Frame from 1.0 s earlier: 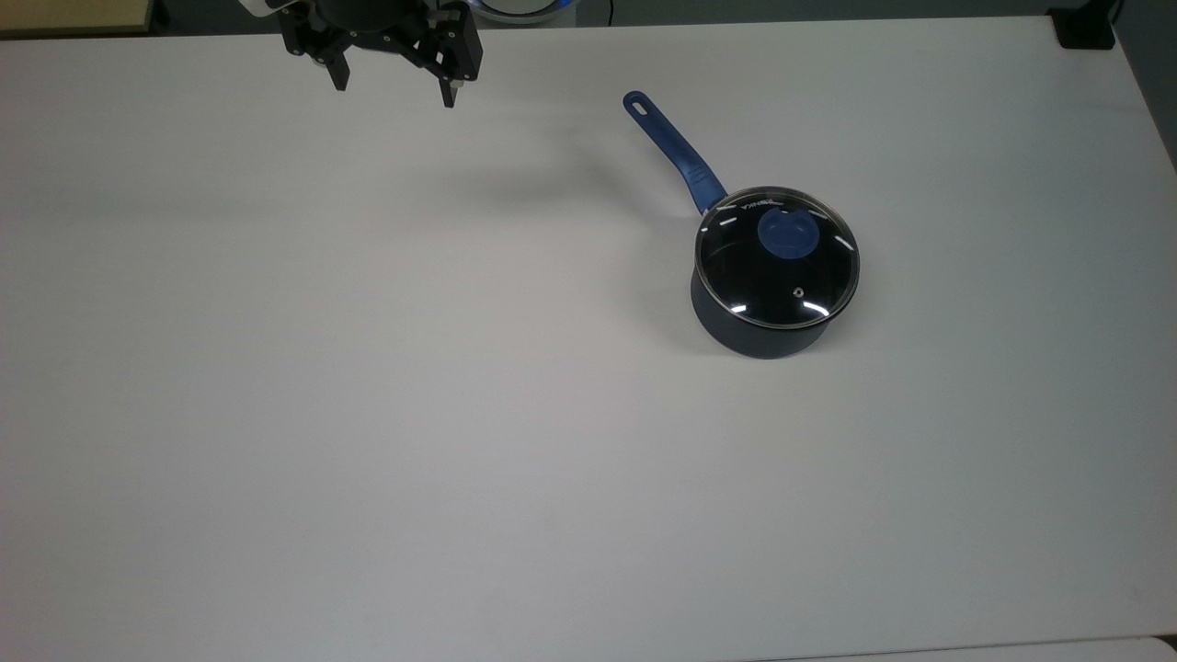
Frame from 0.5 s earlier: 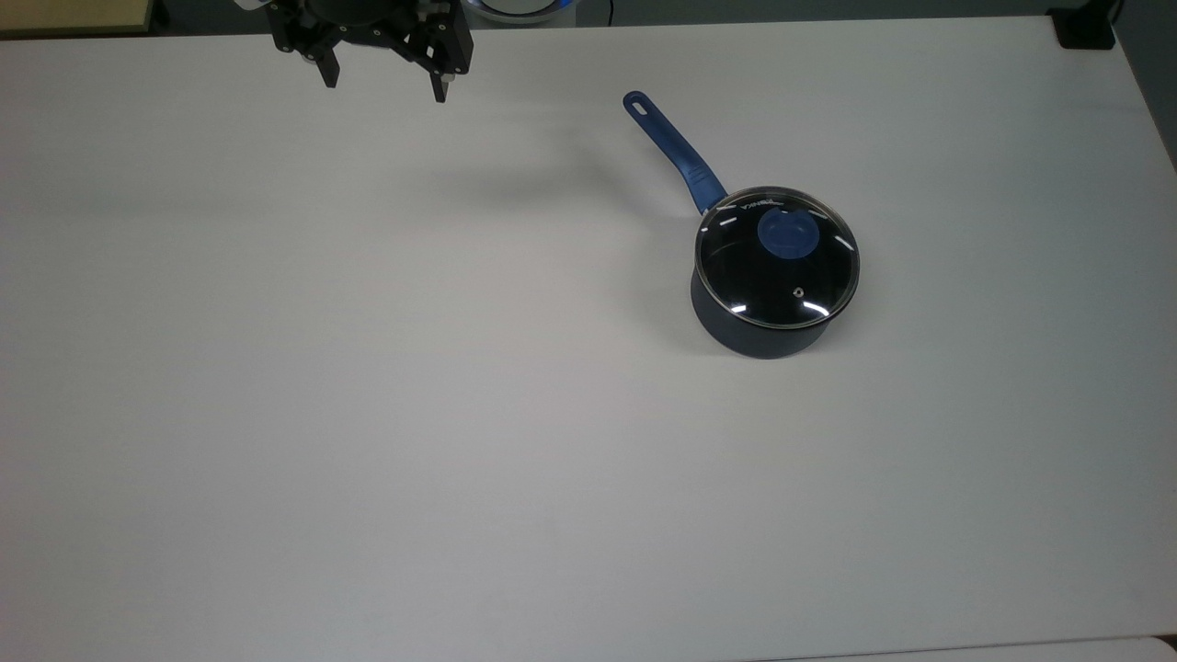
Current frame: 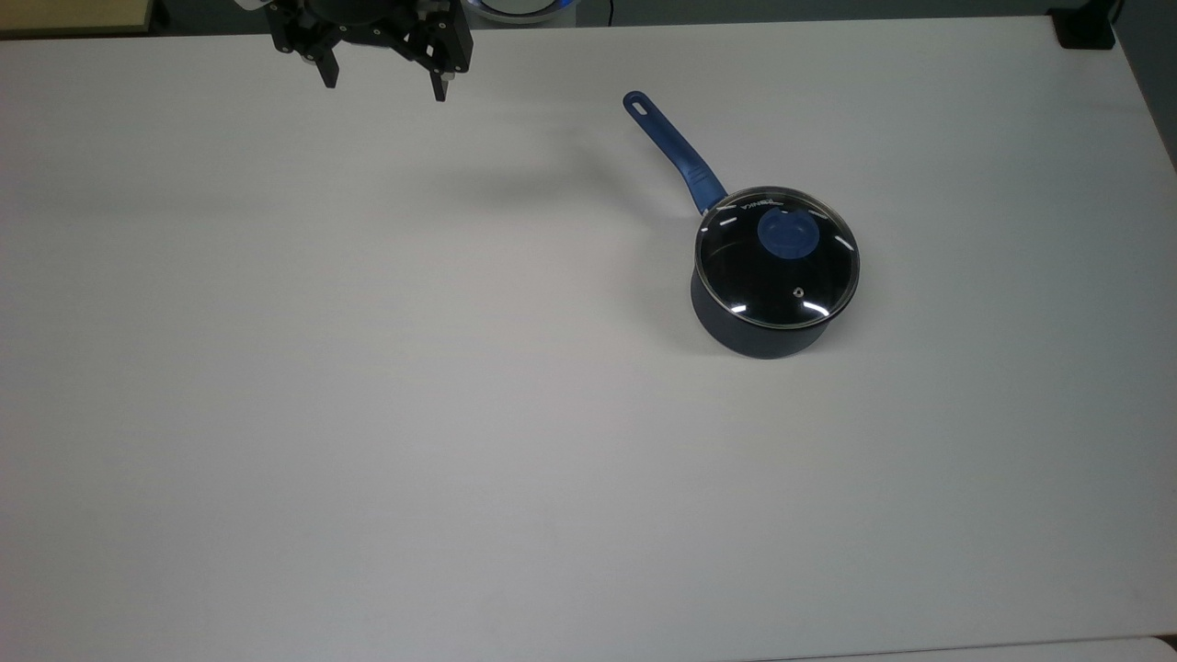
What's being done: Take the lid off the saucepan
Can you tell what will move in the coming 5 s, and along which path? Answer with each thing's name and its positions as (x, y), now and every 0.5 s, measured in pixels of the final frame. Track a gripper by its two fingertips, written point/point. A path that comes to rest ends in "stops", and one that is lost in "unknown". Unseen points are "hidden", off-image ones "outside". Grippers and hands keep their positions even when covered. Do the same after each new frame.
gripper: (338, 79)/(437, 92) (344, 82)/(444, 93) (382, 91)/(481, 97) (519, 110)/(616, 101) (679, 155)/(772, 146) (735, 183)/(828, 187) (763, 222)/(851, 228) (750, 236)/(837, 240) (745, 244)/(830, 246) (757, 249)/(818, 250) (760, 248)/(817, 249)

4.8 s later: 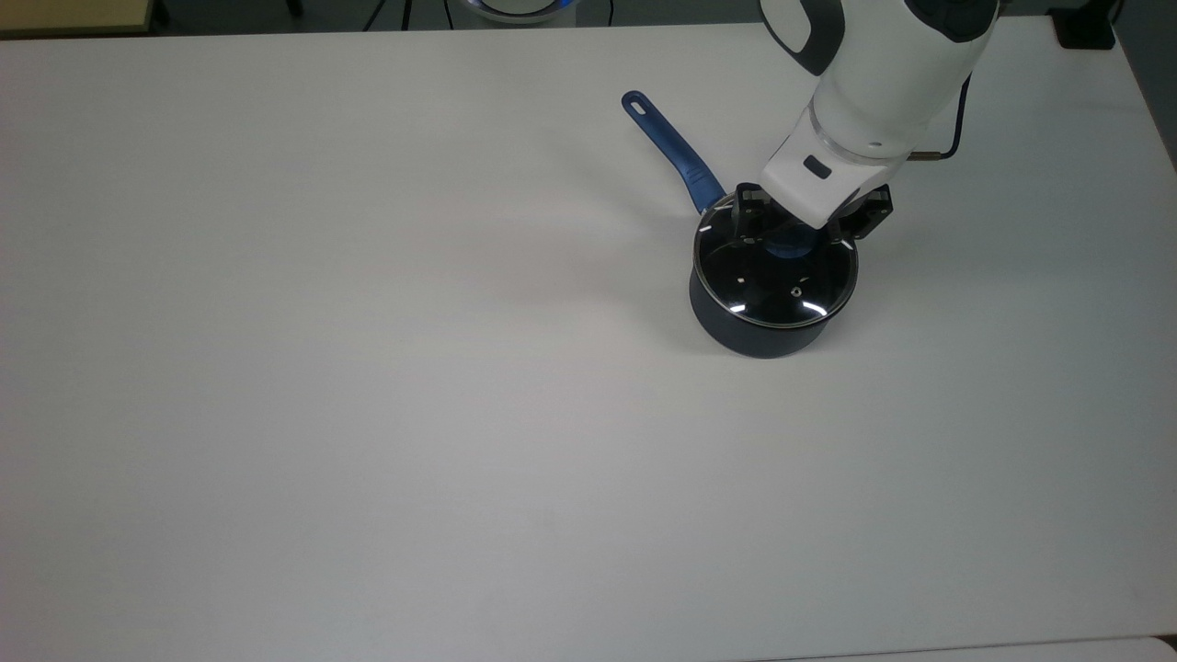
glass lid with blue knob: (776, 256) (772, 241) (733, 207) (572, 232) (354, 250) (309, 284) (314, 292) (308, 291) stops
gripper: (760, 249)/(817, 250) (756, 235)/(814, 236) (719, 198)/(780, 200) (539, 217)/(603, 223) (319, 230)/(381, 242) (275, 268)/(332, 280) (283, 278)/(337, 288) (273, 273)/(328, 284) (256, 268)/(329, 282) (250, 233)/(334, 250) (271, 97)/(369, 111)

